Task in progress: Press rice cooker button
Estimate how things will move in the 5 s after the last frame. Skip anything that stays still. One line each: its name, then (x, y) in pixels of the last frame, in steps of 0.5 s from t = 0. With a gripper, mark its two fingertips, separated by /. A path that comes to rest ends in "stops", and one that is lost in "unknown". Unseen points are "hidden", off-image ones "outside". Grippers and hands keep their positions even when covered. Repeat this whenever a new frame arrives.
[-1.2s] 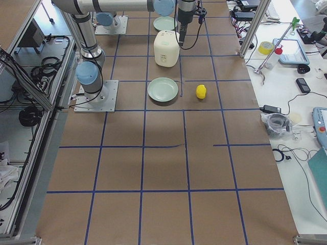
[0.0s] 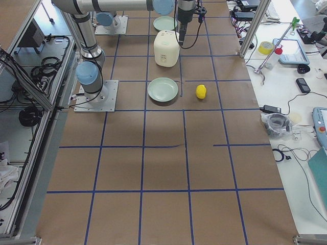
cream rice cooker: (167, 48) (167, 48) (167, 48) (167, 48) (167, 48) (167, 48) (167, 46) (168, 43) (168, 40) stops
black robot gripper: (181, 45)/(181, 44) (177, 42)/(177, 40) (174, 38)/(174, 37) (170, 37)/(171, 36) (168, 42)/(168, 41) (167, 43)/(168, 42) (172, 41)/(172, 39) (178, 38)/(178, 37) (184, 35)/(184, 34) (187, 40)/(187, 38) (189, 45)/(189, 43)

